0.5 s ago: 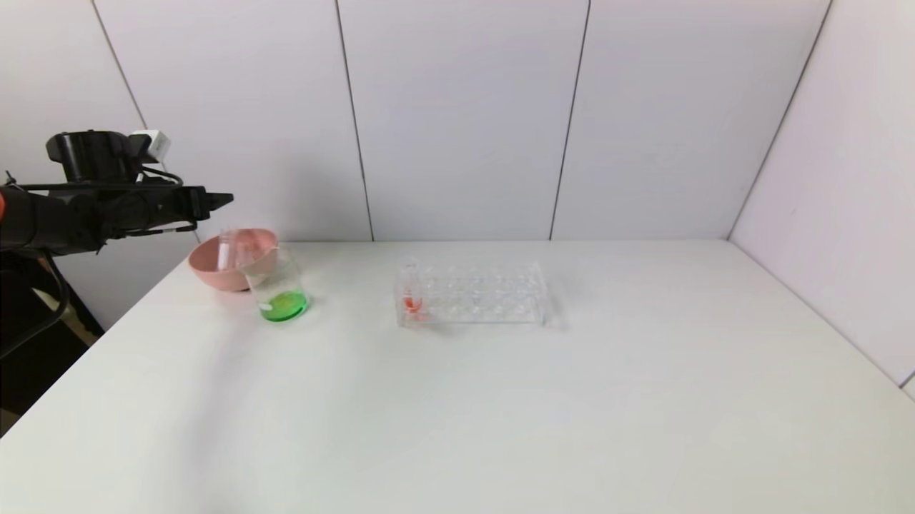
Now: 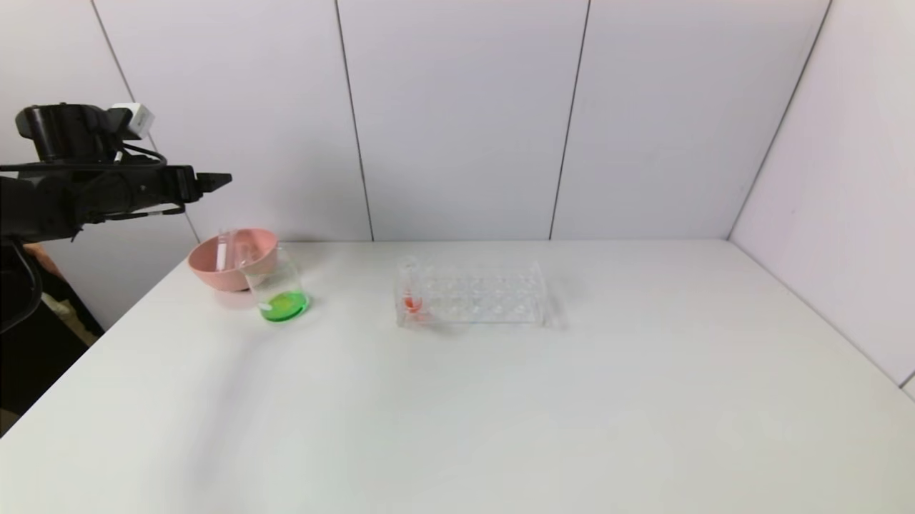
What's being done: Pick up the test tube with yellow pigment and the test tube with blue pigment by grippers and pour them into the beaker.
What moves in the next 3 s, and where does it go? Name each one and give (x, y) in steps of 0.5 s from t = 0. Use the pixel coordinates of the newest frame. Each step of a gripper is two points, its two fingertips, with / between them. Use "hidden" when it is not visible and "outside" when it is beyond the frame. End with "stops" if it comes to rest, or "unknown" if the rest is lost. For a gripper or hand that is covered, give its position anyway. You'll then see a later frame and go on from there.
robot's left gripper: (171, 178)/(224, 176) (120, 93)/(185, 91) outside outside outside outside outside

